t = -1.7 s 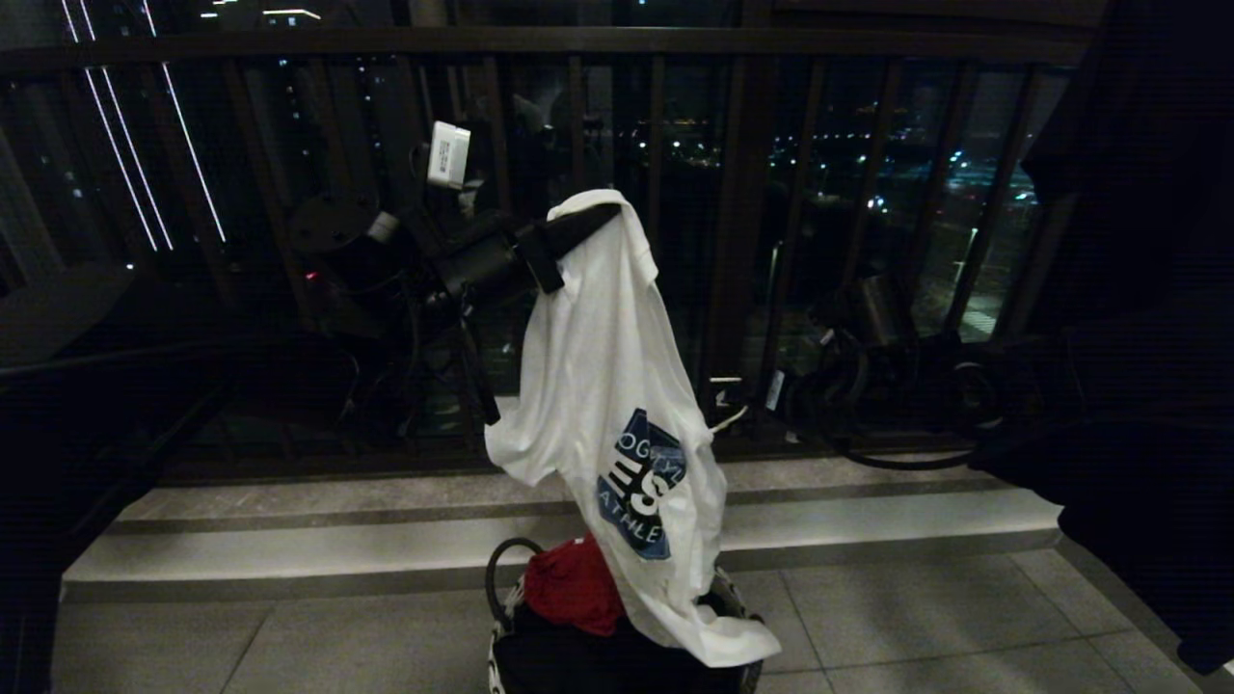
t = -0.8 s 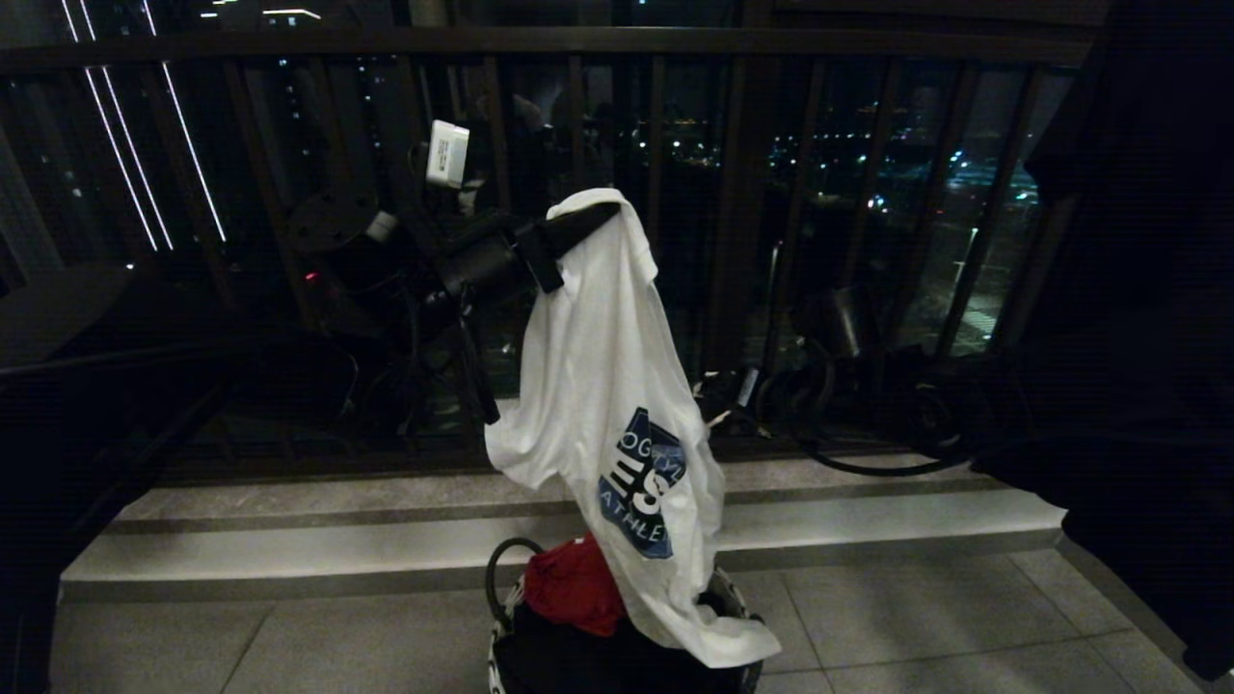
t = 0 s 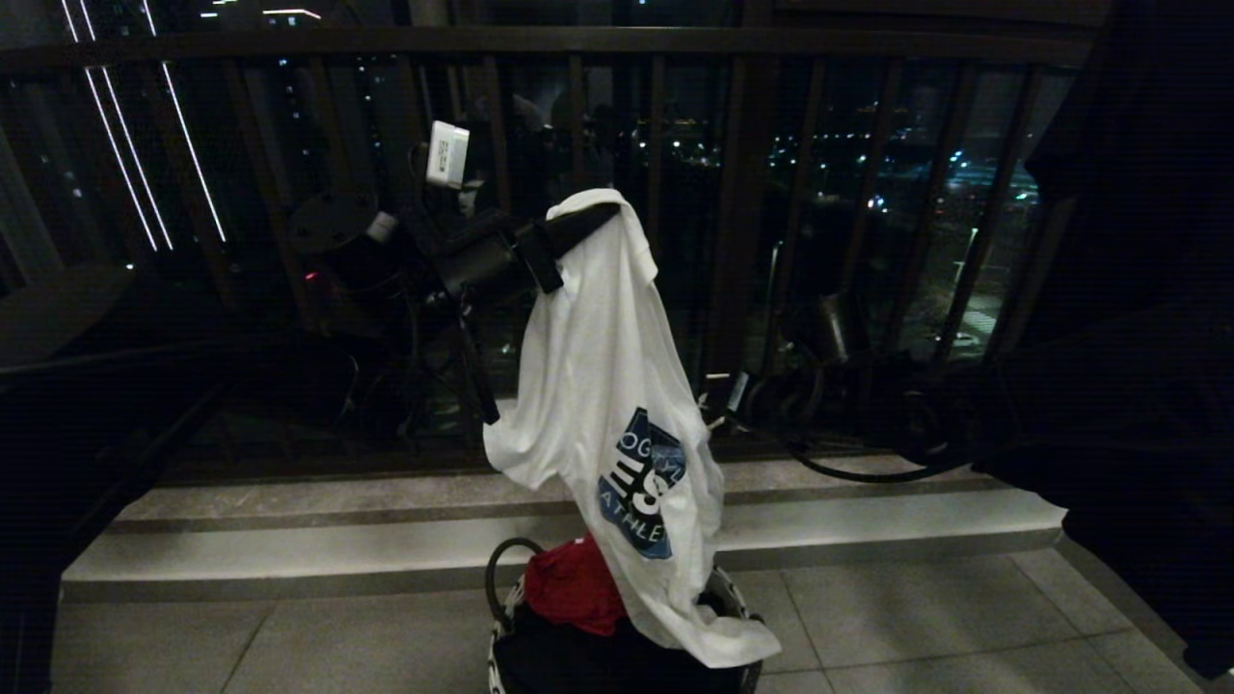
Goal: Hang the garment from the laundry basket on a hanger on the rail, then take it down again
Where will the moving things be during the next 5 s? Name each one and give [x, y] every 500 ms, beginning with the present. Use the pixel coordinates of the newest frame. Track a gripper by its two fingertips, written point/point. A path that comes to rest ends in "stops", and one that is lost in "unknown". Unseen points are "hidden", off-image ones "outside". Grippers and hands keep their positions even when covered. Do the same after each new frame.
white printed T-shirt: [621, 436] [626, 443] [638, 455] [660, 476] [674, 483] [682, 482] [693, 475] [694, 462] [700, 464] [704, 486] [710, 494]
white wire hanger: [640, 459] [652, 449] [676, 429] [717, 394] [743, 365] [751, 348] [762, 334] [766, 324] stops
robot's left gripper: [613, 197]/[615, 198] [613, 199]/[615, 199] [617, 207]/[620, 207] [640, 256]/[642, 256] [654, 278]/[657, 278] [645, 279]/[648, 280] [634, 268]/[637, 269] [635, 234]/[639, 234] [645, 238]/[649, 239] [632, 246]/[663, 254] [609, 231]/[662, 244]
robot's right gripper: [704, 400]/[741, 419] [719, 407]/[721, 408] [737, 371]/[739, 372] [775, 320]/[777, 321] [791, 296]/[793, 297] [805, 276]/[807, 277] [820, 257]/[822, 258] [823, 247]/[825, 248] [825, 244]/[827, 245] [831, 239]/[833, 241] [842, 236]/[844, 238]

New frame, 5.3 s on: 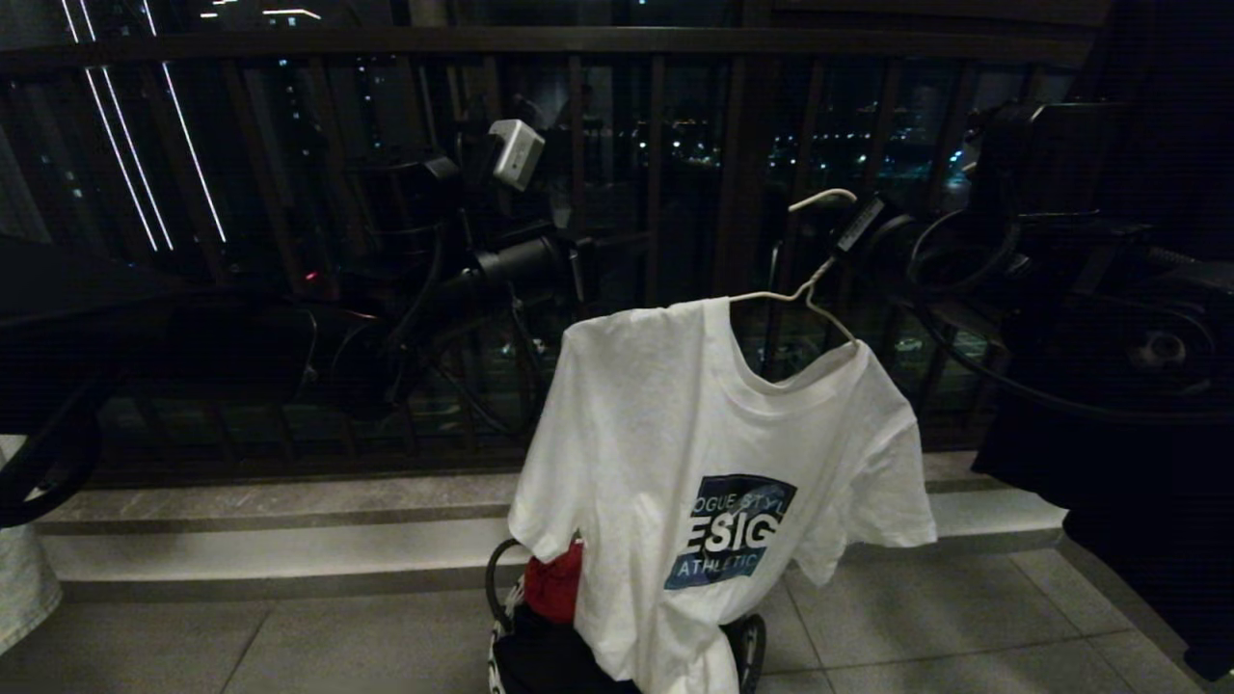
white printed T-shirt: [713, 494] [713, 494] [724, 487] [726, 486] [728, 486] [708, 496] [711, 499] [718, 510] [725, 524] [725, 552] [722, 555]
white wire hanger: [764, 320] [764, 316] [774, 303] [768, 298] [759, 294] [742, 303] [739, 306] [744, 319] [745, 335] [752, 361] [753, 362]
robot's left gripper: [615, 227]/[645, 233] [625, 248]/[627, 248] [614, 278]/[616, 278] [566, 282]/[569, 283] [547, 280]/[550, 280] [544, 269]/[547, 269] [536, 261]/[539, 261] [535, 261]/[538, 261] [533, 268]/[536, 268] [560, 320]/[563, 321] [561, 317]/[564, 317]
robot's right gripper: [843, 236]/[844, 238] [844, 235]/[846, 236] [862, 213]/[864, 214] [869, 200]/[871, 202] [859, 194]/[861, 195] [826, 204]/[828, 206] [823, 204]/[825, 206] [823, 217]/[825, 218] [822, 229]/[824, 230] [830, 244]/[833, 244] [835, 243]/[838, 243]

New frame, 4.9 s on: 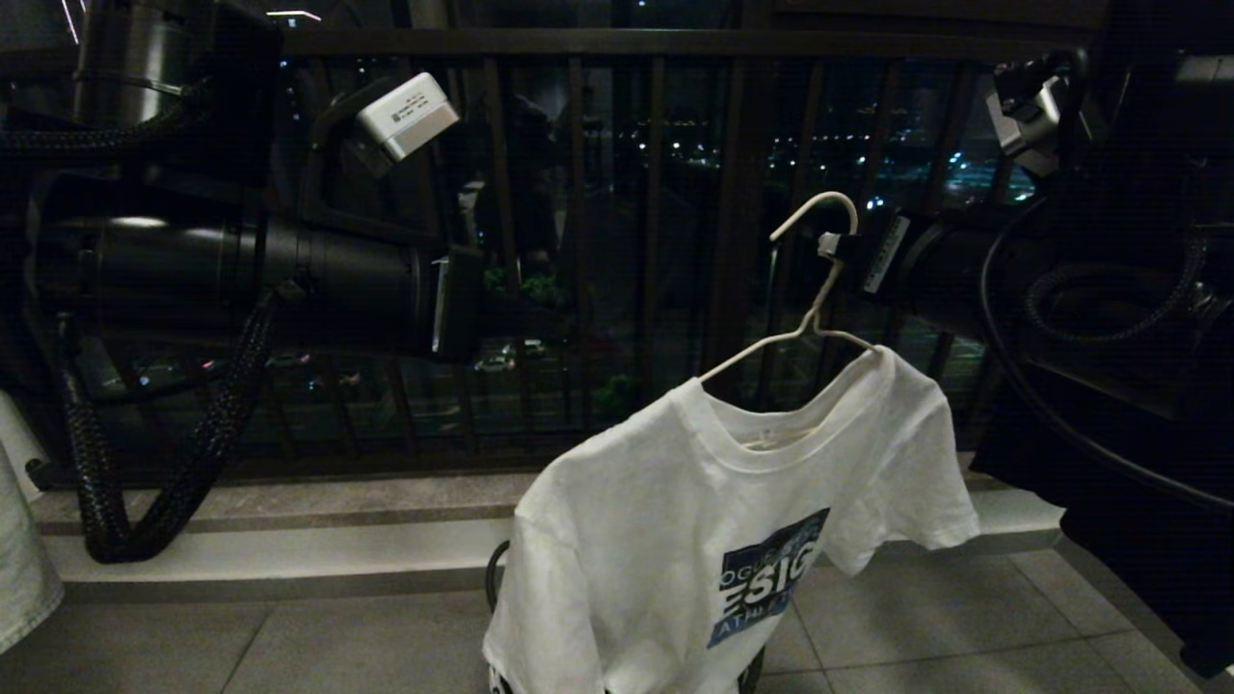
white printed T-shirt: [721, 555] [725, 555] [735, 560] [742, 565] [748, 571] [741, 586] [749, 602] [762, 614] stops
white wire hanger: [752, 362] [756, 362] [761, 365] [767, 363] [773, 360] [771, 380] [782, 395] stops
robot's left gripper: [561, 318]/[564, 318] [561, 314]/[564, 315] [564, 315]/[567, 315] [572, 322]/[575, 322] [578, 325]/[580, 326] [597, 368]/[600, 369] [595, 381]/[599, 382] [590, 375]/[594, 376] [575, 419]/[578, 421] [532, 377]/[535, 379] [533, 387]/[537, 389]
robot's right gripper: [834, 243]/[837, 243] [836, 245]/[839, 246] [842, 242]/[844, 243] [850, 237]/[853, 238] [861, 228]/[863, 228] [847, 246]/[850, 247] [877, 247]/[880, 247] [889, 235]/[892, 236] [893, 236]/[895, 237] [883, 239]/[885, 239] [874, 237]/[877, 238]

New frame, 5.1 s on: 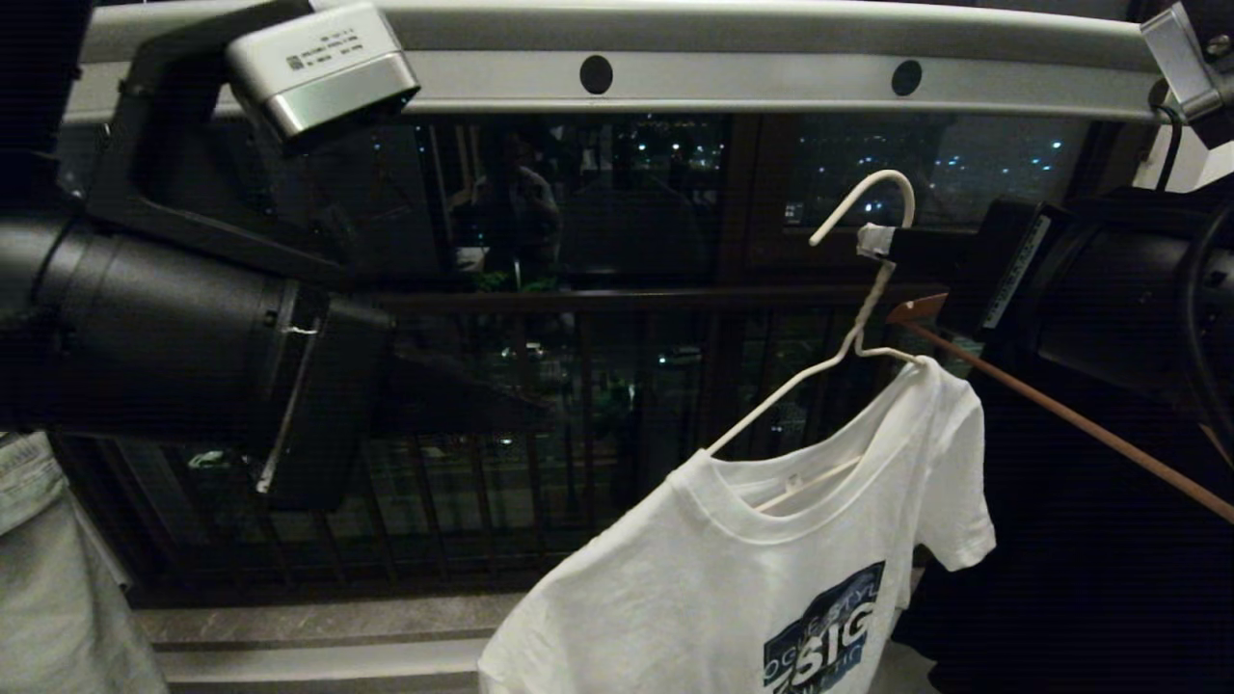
white printed T-shirt: [752, 617] [752, 613] [752, 613] [756, 613] [756, 613] [756, 613] [756, 613] [743, 609] [729, 609] [704, 611] [699, 603]
white wire hanger: [787, 395] [789, 393] [789, 393] [791, 393] [790, 393] [786, 389] [783, 386] [770, 388] [760, 395] [755, 400] [744, 377]
robot's left gripper: [538, 398]/[551, 405] [552, 429]/[620, 480] [594, 458]/[682, 539] [616, 464]/[708, 555] [629, 460]/[722, 551] [633, 465]/[716, 547] [663, 499]/[674, 511] [663, 499]/[670, 507] [661, 497]/[668, 504] [660, 492]/[667, 498] [645, 467]/[651, 473]
robot's right gripper: [875, 236]/[878, 236] [878, 233]/[881, 233] [878, 232]/[881, 233] [880, 231]/[883, 232] [881, 230]/[884, 231] [881, 230]/[884, 231] [881, 230]/[884, 231] [880, 230]/[883, 231] [865, 227]/[898, 235] [849, 217]/[930, 236] [955, 231]/[1048, 241]

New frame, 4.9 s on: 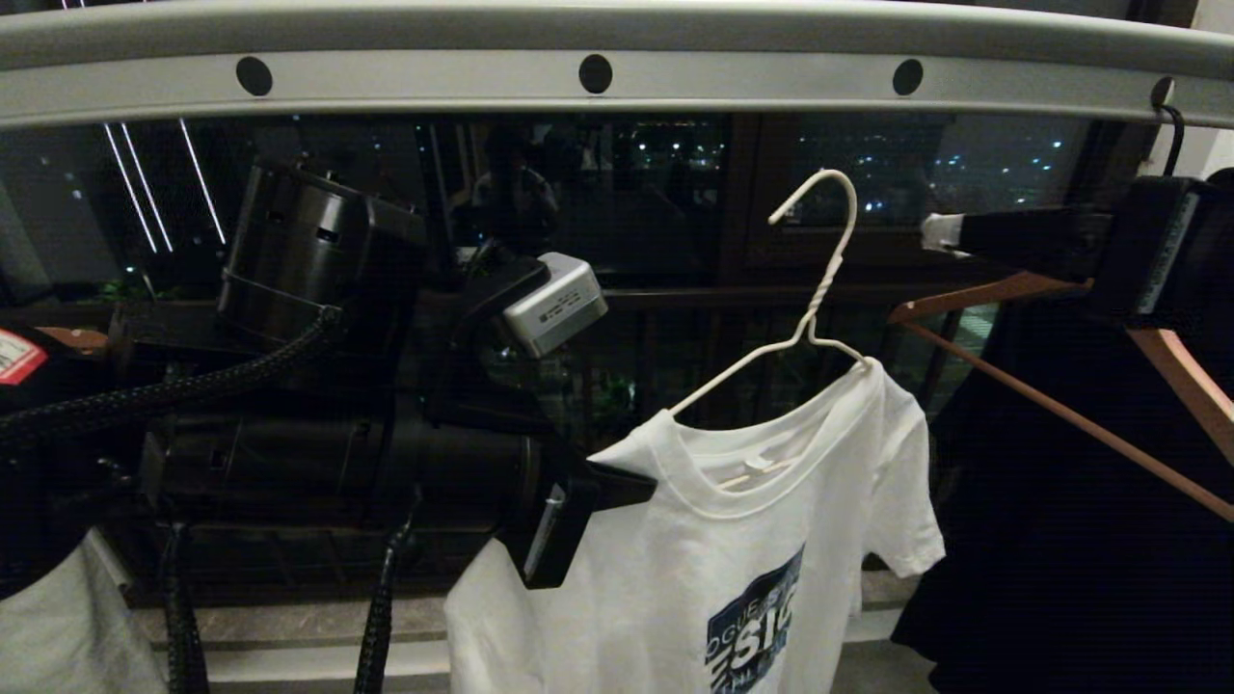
white printed T-shirt: [698, 601] [702, 611] [706, 621] [709, 630] [708, 636] [706, 643] [707, 644] [709, 644] [710, 644] [725, 648] [737, 653]
robot's left gripper: [647, 470]/[653, 476] [643, 467]/[650, 474] [616, 477]/[621, 484] [599, 486]/[603, 494] [586, 500]/[588, 508] [582, 497]/[585, 505] [580, 486]/[582, 495] [580, 485]/[582, 493] [579, 481]/[581, 489] [574, 469]/[576, 476] [574, 464]/[577, 474]
robot's right gripper: [937, 228]/[1038, 241] [1042, 270]/[1047, 270] [1044, 323]/[1046, 323] [1070, 364]/[1071, 364] [1069, 409]/[1080, 379] [977, 405]/[982, 339] [919, 438]/[915, 349] [888, 469]/[872, 362] [876, 452]/[866, 391] [868, 424]/[867, 417] [868, 421]/[866, 414]

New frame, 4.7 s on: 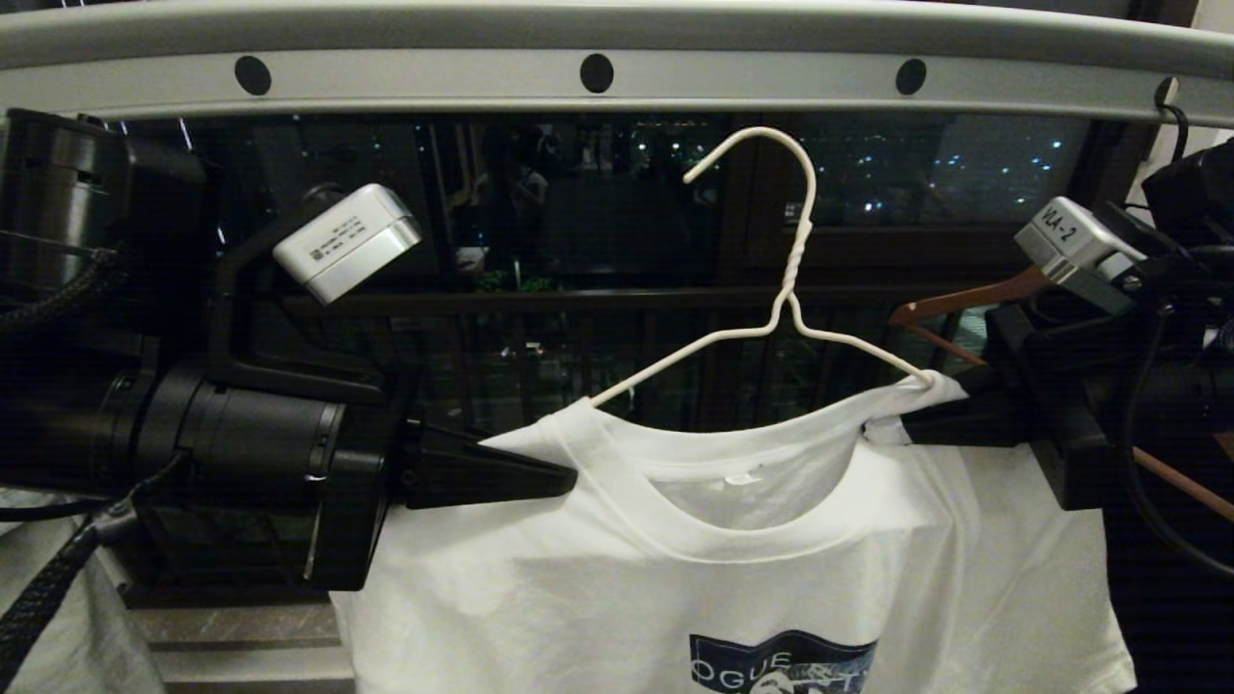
white printed T-shirt: [737, 652] [737, 655] [754, 654] [762, 644] [737, 638] [711, 591] [685, 545] [654, 520] [635, 524] [639, 527] [652, 524]
white wire hanger: [737, 374] [733, 374] [741, 378] [737, 383] [687, 382] [666, 324] [644, 266] [615, 247] [594, 263] stops
robot's left gripper: [573, 465]/[576, 473] [569, 450]/[584, 493] [528, 379]/[571, 448] [468, 324]/[500, 366] [320, 216]/[321, 217] [163, 86]/[164, 85] [144, 75]/[146, 75] [139, 76]/[140, 75] [117, 67]/[118, 66] [106, 64]/[107, 63] [119, 75]/[120, 74]
robot's right gripper: [867, 423]/[866, 416] [868, 422]/[867, 415] [868, 438]/[867, 432] [855, 457]/[854, 451] [797, 456]/[798, 450] [731, 362]/[737, 358] [704, 350]/[710, 346] [679, 348]/[685, 344] [657, 362]/[663, 359] [651, 365]/[664, 358] [636, 350]/[710, 311]

